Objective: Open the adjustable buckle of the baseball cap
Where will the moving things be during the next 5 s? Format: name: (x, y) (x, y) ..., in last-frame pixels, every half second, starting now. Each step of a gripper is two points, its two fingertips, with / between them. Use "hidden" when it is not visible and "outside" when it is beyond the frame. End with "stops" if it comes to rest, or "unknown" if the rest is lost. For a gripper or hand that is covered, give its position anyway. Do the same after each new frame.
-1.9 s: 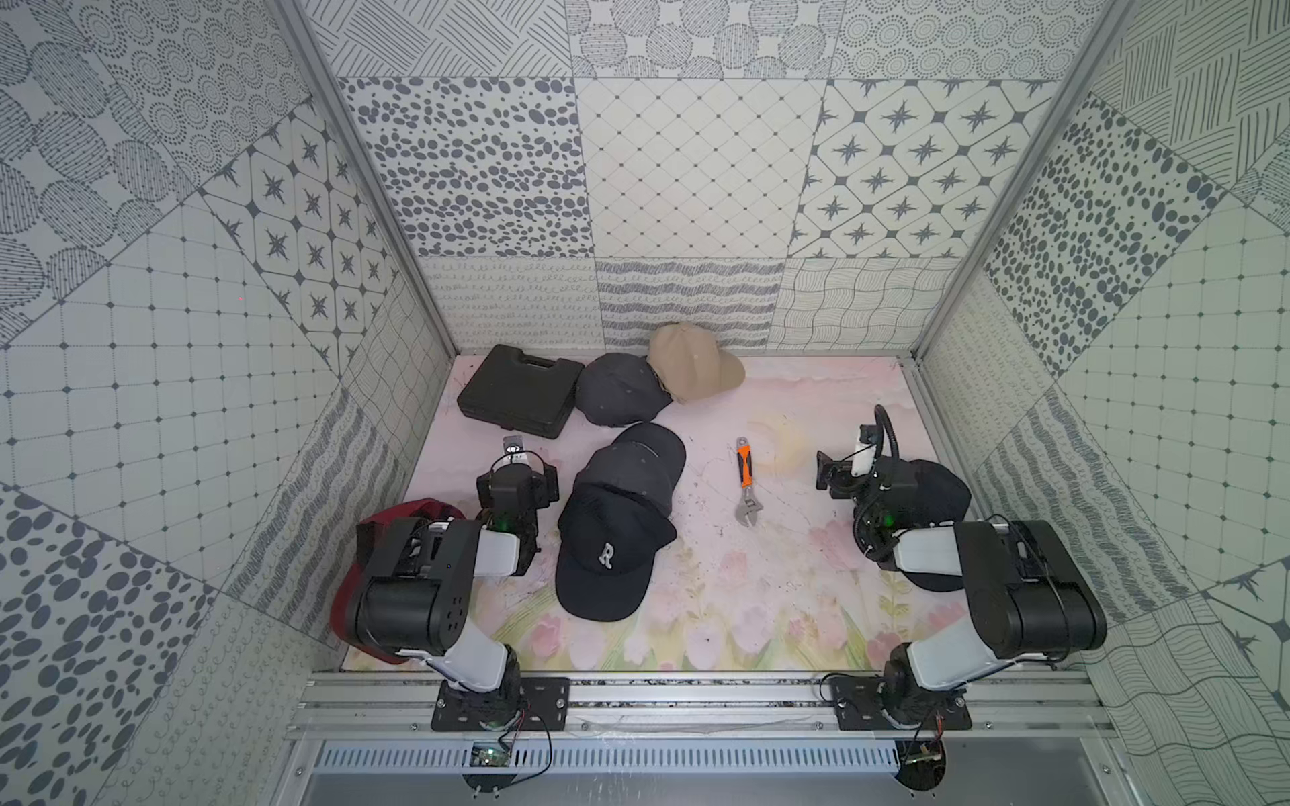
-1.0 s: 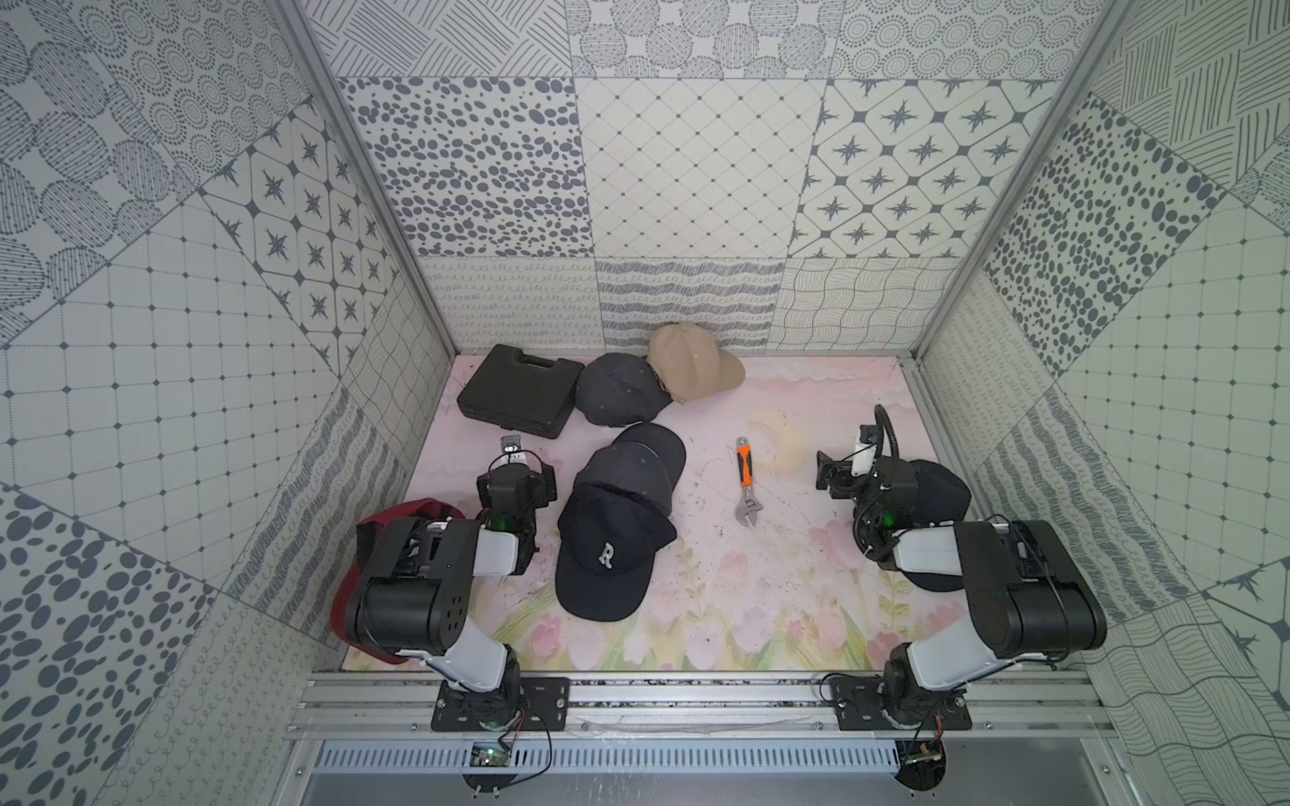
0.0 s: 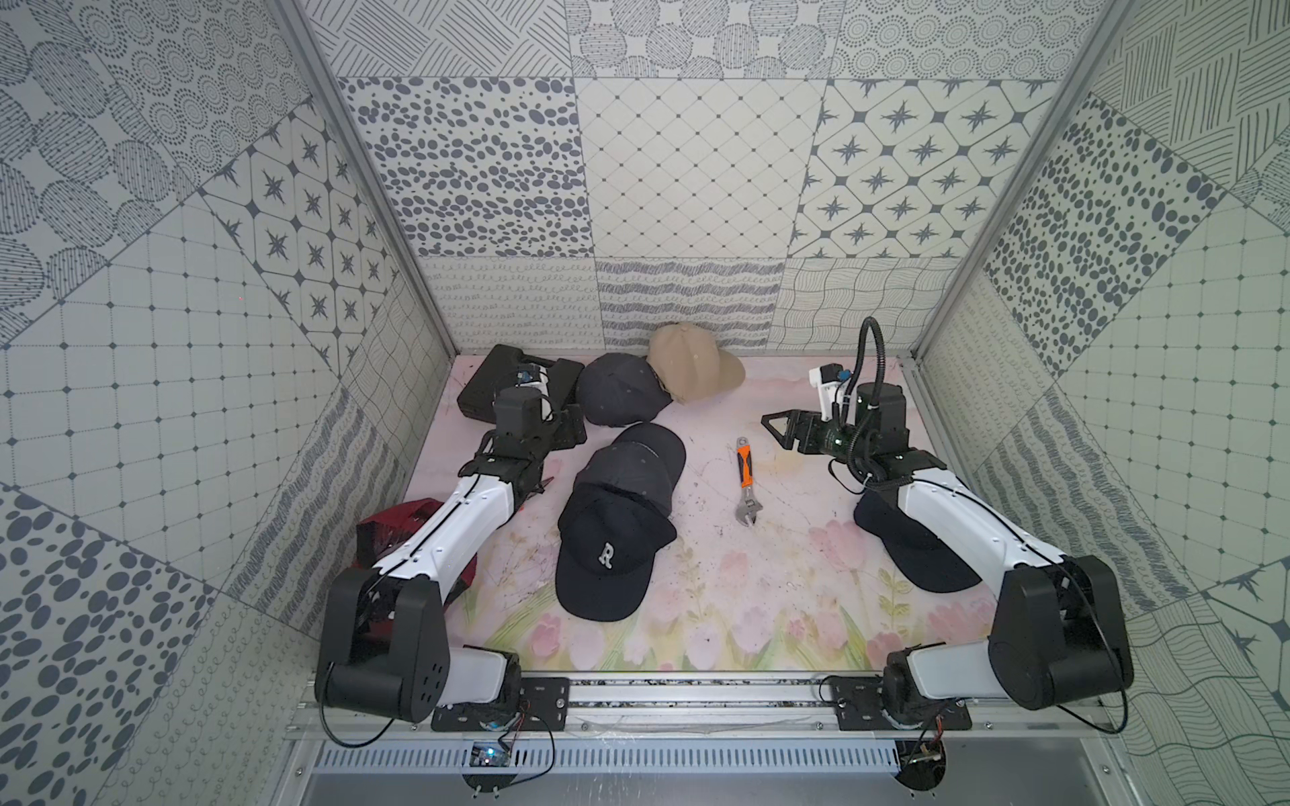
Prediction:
dark gray baseball cap: (621, 389) (621, 389) (621, 389) (622, 386) (631, 373) (653, 361) (668, 360) (675, 363) (687, 363) (697, 371) (707, 384)
robot's left gripper: (537, 416)/(578, 410) (556, 429)/(588, 414) (579, 430)/(604, 410) (594, 410)/(607, 398) (622, 370)/(623, 369) (665, 337)/(666, 337) (674, 334)/(675, 334) (685, 334)/(686, 334) (699, 340)/(699, 339) (705, 345)/(705, 345) (710, 355)/(710, 355)
robot's right gripper: (764, 419)/(788, 421) (752, 421)/(774, 426) (750, 418)/(774, 425) (750, 418)/(772, 425) (747, 420)/(769, 424) (724, 428)/(747, 412) (723, 403)/(734, 402) (703, 403)/(705, 416) (714, 384)/(711, 395) (721, 386)/(716, 399) (727, 390)/(724, 396)

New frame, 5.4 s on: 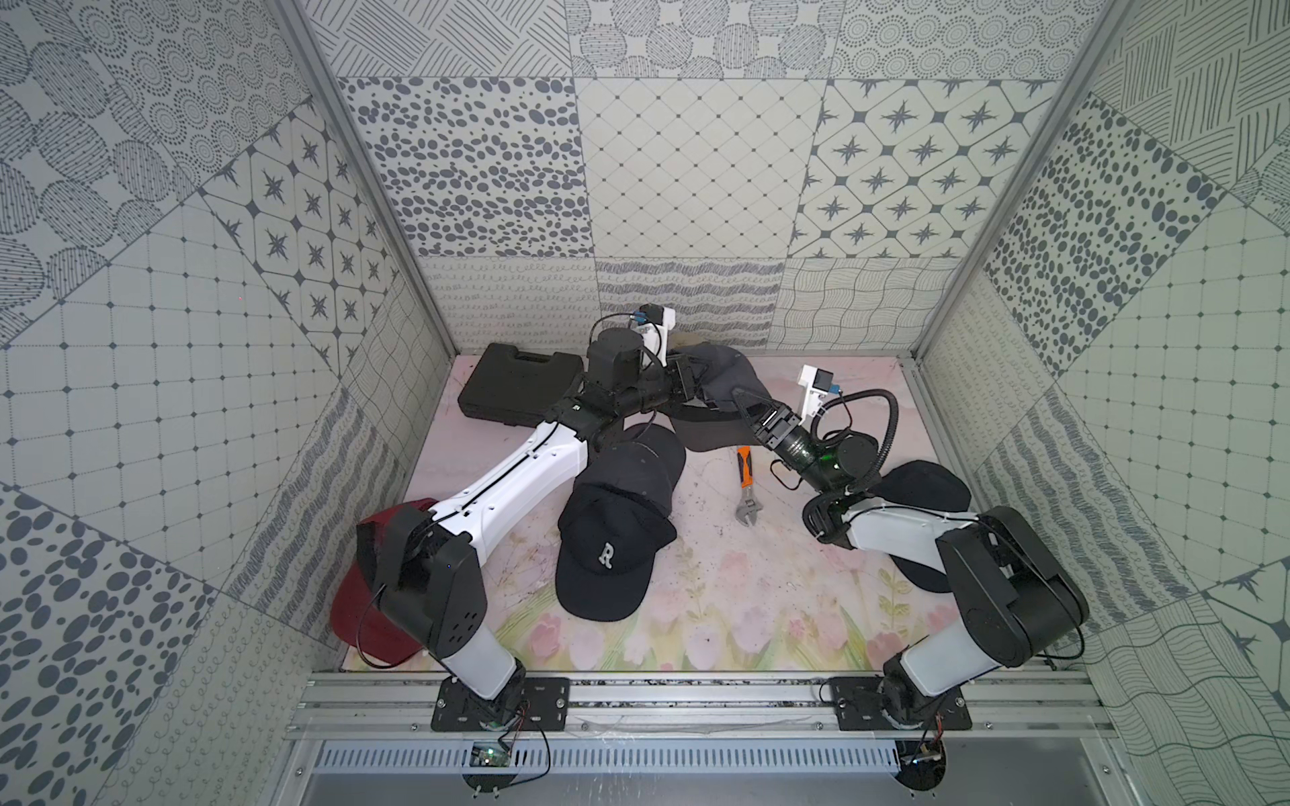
dark gray baseball cap: (716, 395) (748, 411) (750, 422) (740, 423) (732, 429) (725, 432) stops
robot's left gripper: (708, 365)/(713, 364) (691, 369)/(715, 373) (700, 362)/(723, 379) (718, 384)/(734, 403) (731, 405)/(731, 406) (728, 399)/(728, 399) (726, 390)/(726, 390) stops
robot's right gripper: (735, 388)/(734, 390) (750, 390)/(750, 390) (741, 400)/(742, 400) (731, 408)/(731, 407) (737, 404)/(743, 399) (762, 401)/(772, 401) (736, 404)/(748, 406) (731, 407)/(745, 409) (734, 405)/(750, 407) (744, 404)/(748, 404) (752, 407)/(754, 407)

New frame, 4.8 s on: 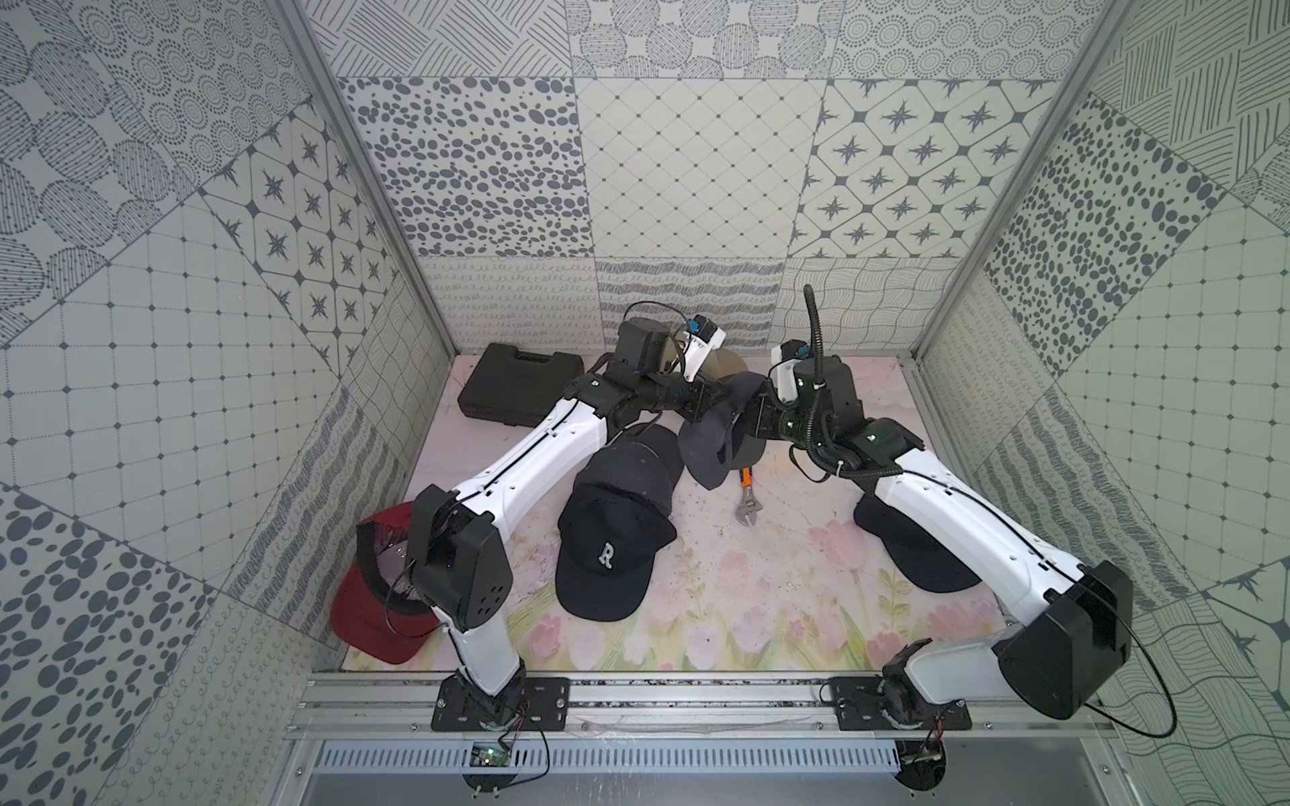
dark gray baseball cap: (724, 427) (722, 418) (725, 416) (729, 417) (736, 420) (732, 425) (733, 439) (741, 456) stops
robot's left gripper: (730, 392)/(730, 392) (724, 382)/(725, 383) (727, 378)/(728, 378) (732, 380)/(732, 380) (737, 383)/(738, 384) (738, 384)/(739, 384) (722, 380)/(743, 391) (709, 392)/(726, 408) (713, 403)/(725, 419) (724, 409)/(731, 421) (736, 416)/(736, 417)
robot's right gripper: (748, 404)/(750, 404) (749, 420)/(760, 421) (754, 429)/(771, 431) (748, 433)/(756, 433) (742, 431)/(745, 430) stops

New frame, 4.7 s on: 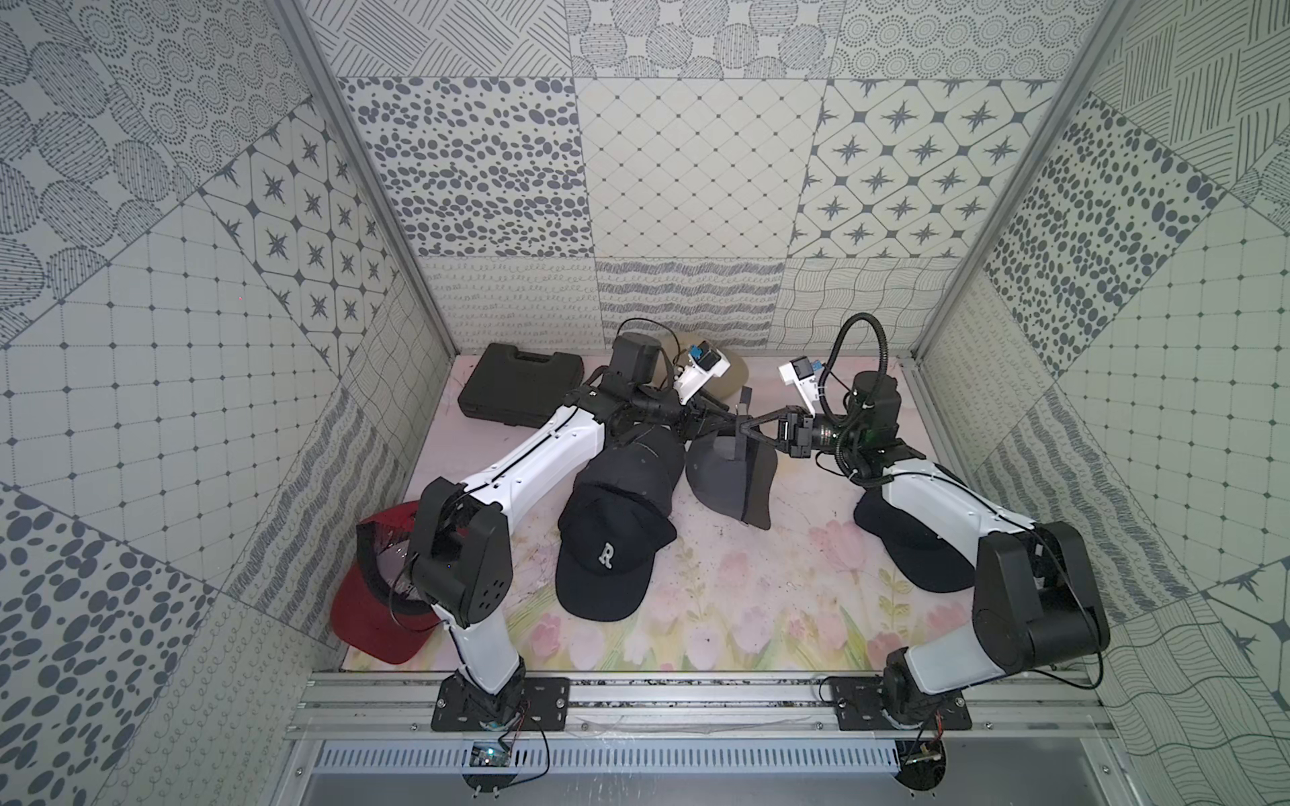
dark gray baseball cap: (732, 465) (734, 461) (725, 454) (719, 433) (728, 433) (739, 443) (745, 446) (751, 449) (805, 398) (843, 386) (847, 391)
robot's left gripper: (728, 410)/(734, 421) (736, 415)/(736, 416) (734, 403)/(734, 404) (734, 382)/(735, 383) (743, 380)/(743, 381) (753, 401)/(753, 402) (756, 422)/(756, 422) (744, 402)/(754, 425) (716, 387)/(736, 407) (702, 386)/(724, 403) (690, 378)/(716, 393)
robot's right gripper: (742, 428)/(742, 428) (742, 426)/(742, 426) (743, 434)/(743, 434) (753, 450)/(765, 440) (782, 427)/(811, 412) (785, 439)/(811, 418) (766, 439)/(777, 426) (777, 425)/(778, 424) (846, 374)/(847, 374) (890, 378)/(891, 380) (880, 378)/(899, 400)

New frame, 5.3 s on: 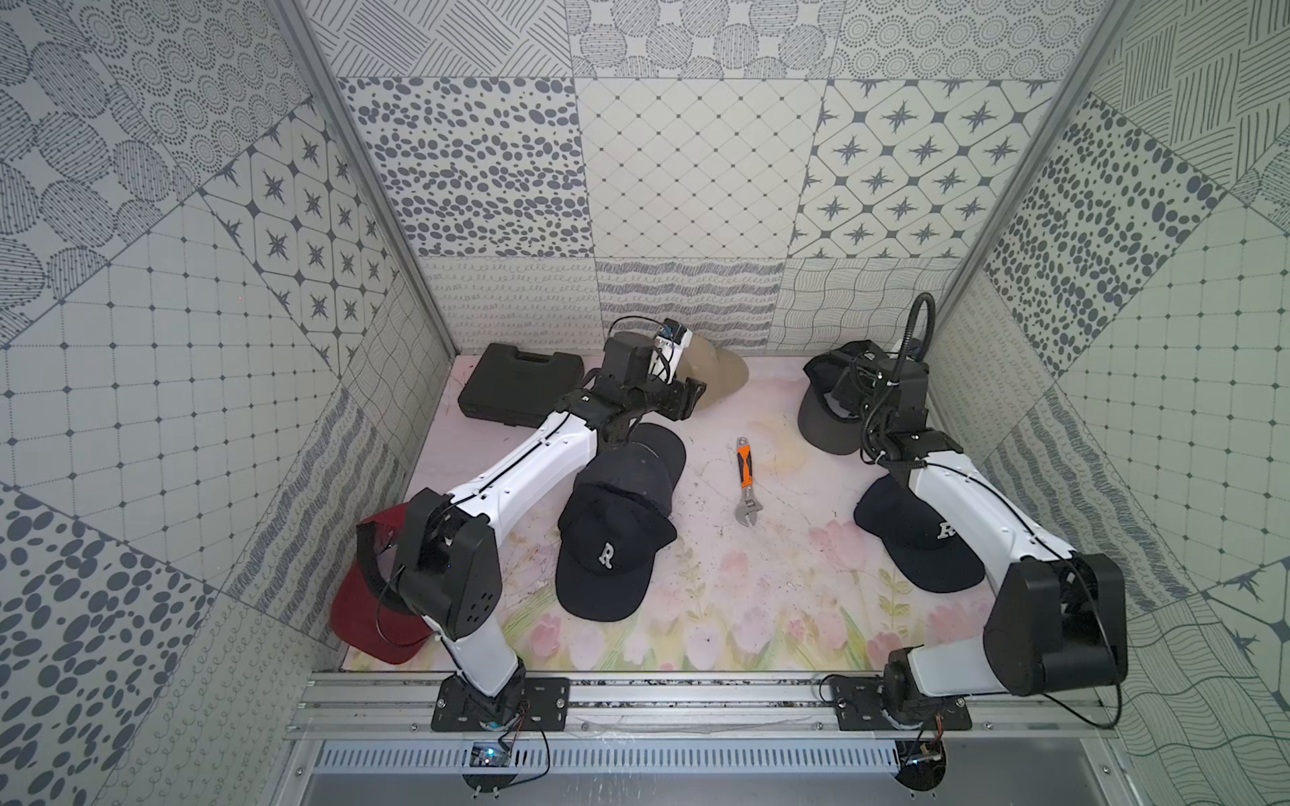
beige baseball cap: (697, 371) (697, 371) (697, 371) (697, 372) (690, 370) (691, 361) (712, 366) (717, 377) (716, 377) (726, 382) (750, 396)
robot's left gripper: (675, 374)/(703, 387) (657, 365)/(682, 371) (646, 382)/(670, 382) (658, 380)/(673, 379) (672, 372)/(672, 372) (694, 341)/(694, 341) (714, 345)/(714, 345) (719, 352)/(719, 352) (720, 358)/(721, 357) (723, 361)/(723, 361) (701, 360)/(722, 366)
robot's right gripper: (849, 371)/(887, 390) (762, 408)/(797, 413) (738, 425)/(771, 429) (732, 424)/(762, 429) (733, 433)/(760, 435) (731, 437)/(754, 438) (752, 403)/(766, 413) (784, 377)/(785, 396) (770, 377)/(767, 397) (763, 375)/(762, 376) (767, 362)/(768, 364)

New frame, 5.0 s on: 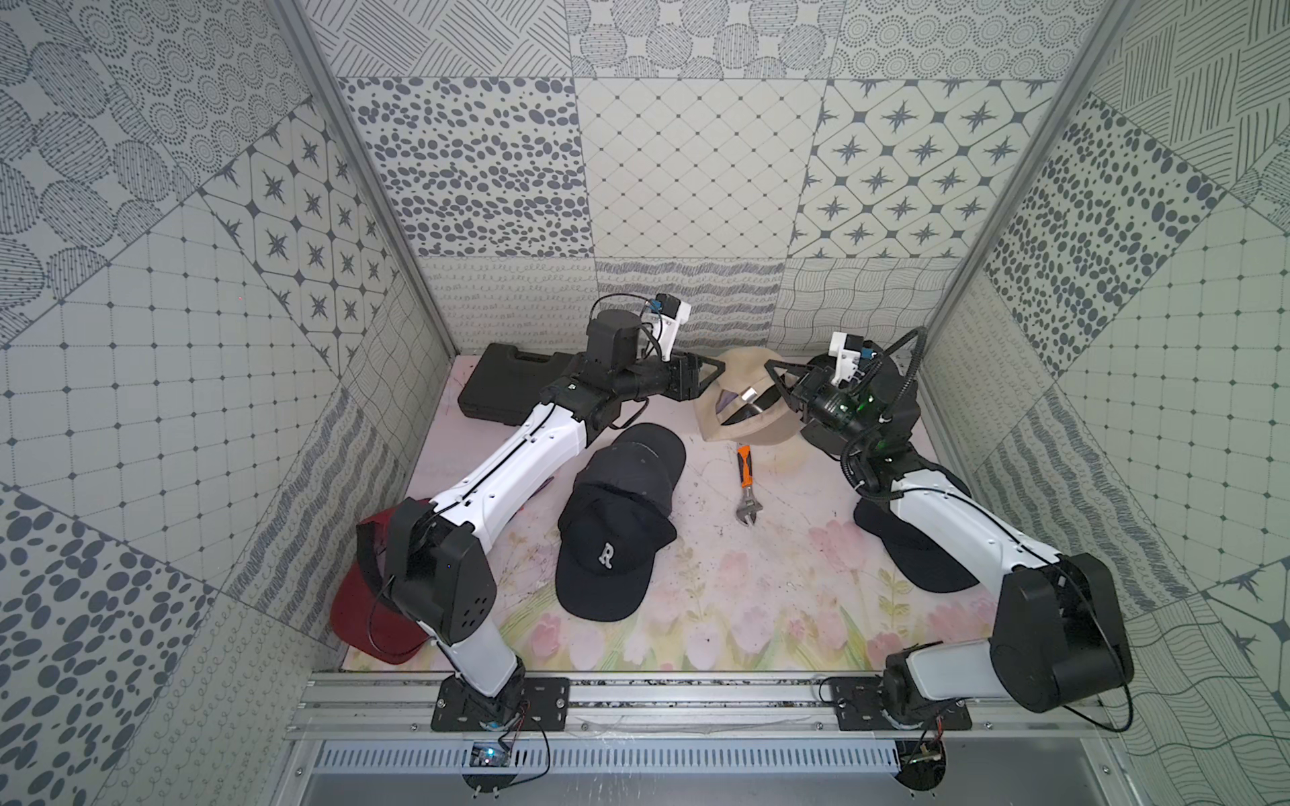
beige baseball cap: (750, 395) (750, 405) (731, 415) (712, 426) (706, 418) (709, 419) (712, 422) (711, 419) (713, 411) (720, 413) (724, 419)
robot's left gripper: (702, 361)/(723, 366) (714, 358)/(730, 376) (738, 390)/(741, 396) (729, 389)/(730, 389) (717, 377)/(717, 377) (721, 378)/(721, 378) (719, 377)/(720, 378) (719, 377)/(719, 377) (715, 371)/(715, 371) (725, 370)/(725, 371) (731, 377)/(732, 378)
robot's right gripper: (767, 363)/(768, 364) (755, 372)/(755, 372) (741, 388)/(741, 388) (741, 382)/(752, 384) (747, 384)/(767, 388) (727, 382)/(749, 380) (746, 383)/(748, 382) (773, 395)/(775, 395) (761, 414)/(779, 414) (750, 418)/(761, 414) (748, 416)/(754, 411)

